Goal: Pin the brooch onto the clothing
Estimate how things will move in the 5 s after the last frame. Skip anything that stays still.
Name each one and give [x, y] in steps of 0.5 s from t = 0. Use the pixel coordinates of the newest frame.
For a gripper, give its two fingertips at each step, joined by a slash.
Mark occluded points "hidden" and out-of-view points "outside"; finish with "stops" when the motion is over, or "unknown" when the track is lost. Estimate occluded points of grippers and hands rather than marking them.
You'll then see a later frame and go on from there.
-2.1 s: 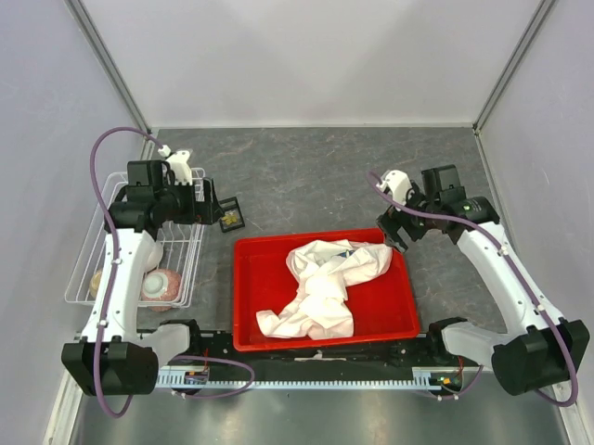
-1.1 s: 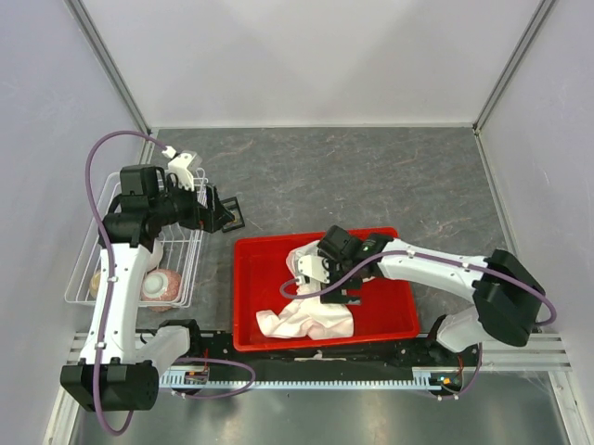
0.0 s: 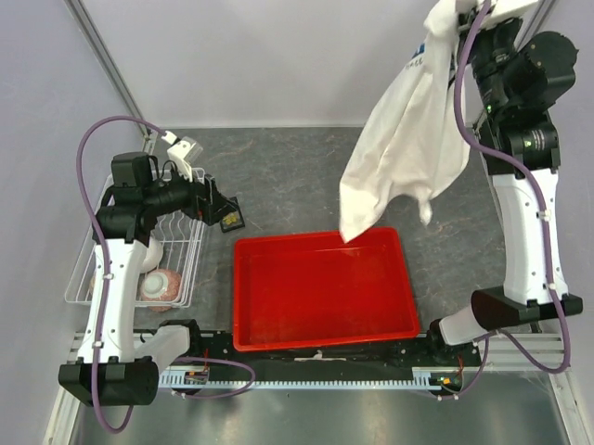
white T-shirt with daisy print: [412, 130] [394, 139] [335, 198] [339, 192] [339, 192] [339, 191] [337, 191] [339, 184] [343, 174] [337, 184] [332, 185]
robot's left gripper: [215, 192]/[237, 205] [223, 179]/[242, 188] [249, 156]/[265, 165] [311, 186]/[320, 199] [316, 192]/[324, 208] [328, 201]/[329, 202] [318, 182]/[318, 182] [314, 147]/[314, 147] [306, 90]/[306, 90] [301, 120]/[301, 120] [288, 115]/[288, 115]
robot's right gripper: [469, 2]/[469, 2] [381, 57]/[382, 55] [375, 174]/[392, 146] [412, 192]/[429, 184] [406, 192]/[423, 188] [408, 195]/[408, 195] [413, 176]/[413, 176] [424, 138]/[424, 138] [442, 78]/[453, 72] [371, 198]/[380, 180] [332, 218]/[337, 199]

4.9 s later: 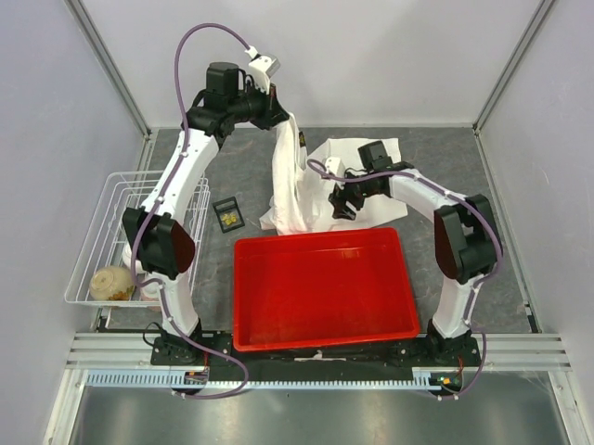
white T-shirt with daisy print: [332, 185] [332, 185] [332, 185] [332, 185] [333, 185] [334, 185] [334, 185] [334, 185] [337, 183] [339, 193] [339, 197]
robot's left gripper: [289, 116]/[289, 116] [284, 113]/[284, 113] [285, 113]/[285, 113] [285, 114]/[285, 114] [285, 115]/[285, 115] [285, 119]/[285, 119] [286, 121]/[286, 121] [284, 123]/[284, 123] [294, 116]/[302, 121] [259, 153]/[275, 180] [299, 166]/[312, 197]
robot's right gripper: [334, 216]/[339, 197] [336, 206]/[336, 206] [349, 190]/[357, 174] [350, 200]/[357, 188] [363, 185]/[363, 185] [359, 174]/[367, 167] [350, 193]/[354, 190] [380, 155]/[380, 155] [379, 125]/[379, 125] [340, 135]/[340, 135] [318, 149]/[318, 149]

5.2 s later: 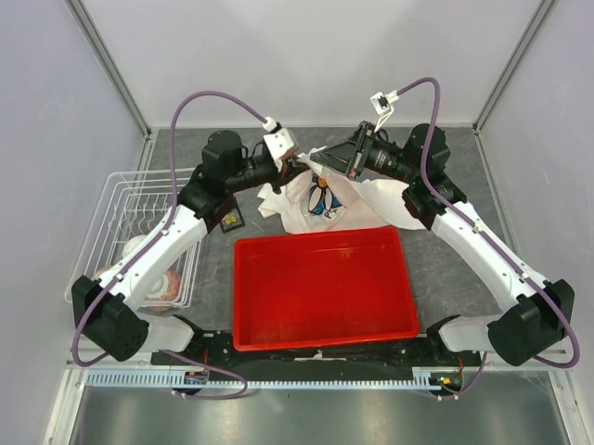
white T-shirt with daisy print: [339, 198] [332, 196] [329, 195] [329, 194] [335, 176] [354, 127] [366, 122] [368, 135] [352, 67] [340, 111] [337, 147]
robot's left gripper: [310, 164]/[311, 164] [311, 149]/[311, 149] [304, 145]/[304, 145] [302, 145]/[302, 145] [290, 127]/[290, 127] [254, 49]/[254, 49] [239, 41]/[239, 41] [271, 9]/[271, 9] outside [272, 106]/[272, 106] [274, 141]/[274, 141]
robot's right gripper: [314, 154]/[315, 153] [428, 164]/[445, 147] [417, 235]/[422, 213] [414, 228]/[416, 216] [438, 153]/[438, 153] [506, 25]/[506, 25] [550, 2]/[550, 2] [489, 25]/[489, 25] outside [439, 110]/[439, 110] [445, 133]/[445, 133]

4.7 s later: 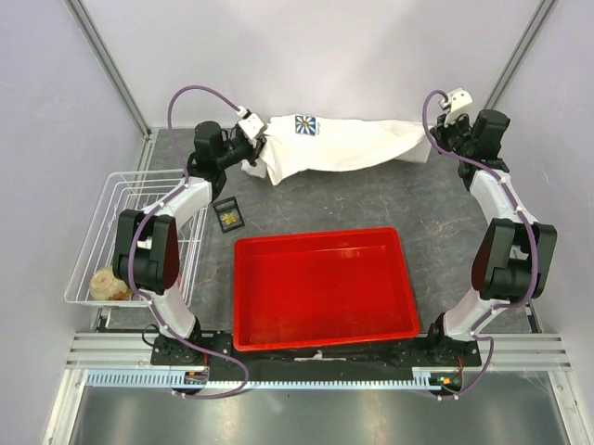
white T-shirt with daisy print: [336, 146] [338, 148] [340, 170] [347, 198] [347, 226] stops
robot's left gripper: [275, 138]/[275, 138] [274, 144]/[274, 144] [274, 184]/[274, 184] [281, 236]/[281, 236] [268, 267]/[263, 299] [236, 186]/[258, 207] [226, 193]/[246, 197] [219, 212]/[238, 210] [219, 214]/[238, 211] [221, 219]/[239, 215] [226, 216]/[240, 213]
robot's right gripper: [434, 129]/[434, 129] [461, 138]/[461, 138] [480, 170]/[480, 170] [479, 225]/[479, 225] [470, 266]/[480, 234] [443, 209]/[462, 183] [398, 185]/[421, 167] [388, 182]/[412, 167] stops

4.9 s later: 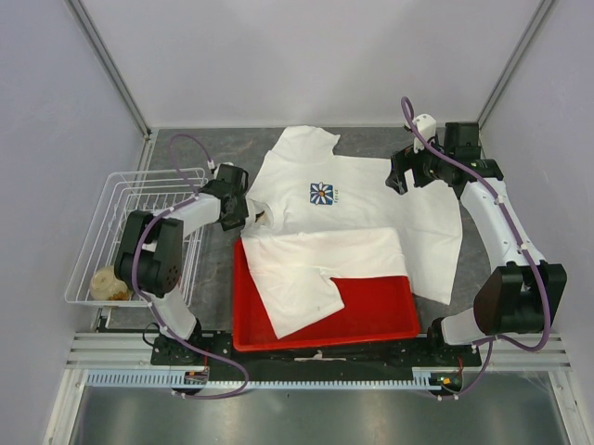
gold brooch: hidden [229, 219] [229, 219] [229, 219] hidden hidden hidden hidden [278, 262] [279, 268] hidden
robot's left gripper: [224, 217]/[241, 214] [227, 215]/[241, 212] [231, 213]/[238, 212] [224, 208]/[238, 205] [223, 218]/[242, 214] [228, 216]/[240, 214] [229, 210]/[239, 208] [240, 203]/[250, 203] [274, 215]/[284, 224] [279, 221]/[288, 242] [280, 270]/[279, 284]
robot's right gripper: [387, 182]/[412, 168] [388, 182]/[412, 168] [388, 182]/[413, 167] [387, 181]/[412, 167] [387, 182]/[412, 168] [388, 182]/[412, 168] [387, 182]/[412, 168] [382, 182]/[405, 170] [356, 192]/[372, 188] [338, 212]/[353, 204] [345, 224]/[362, 214]

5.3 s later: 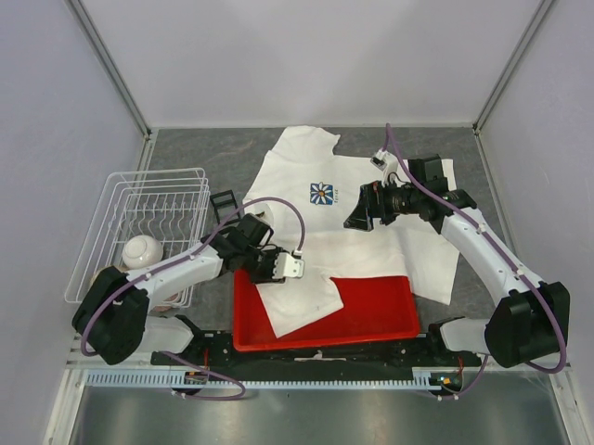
robot's left gripper: [279, 271]/[278, 281] [279, 274]/[279, 275] [293, 261]/[293, 261] [281, 268]/[280, 272] [279, 272]/[278, 276] [279, 273]/[279, 273] [290, 262]/[290, 262] [286, 271]/[284, 275] [282, 272]/[281, 274] [282, 272]/[282, 272] [293, 267]/[293, 267]
robot's right gripper: [345, 224]/[363, 214] [345, 224]/[363, 214] [342, 227]/[357, 219] [339, 230]/[353, 224] [339, 230]/[354, 224] [340, 230]/[355, 223] [338, 229]/[353, 223] [338, 232]/[354, 229] [345, 225]/[363, 224] stops

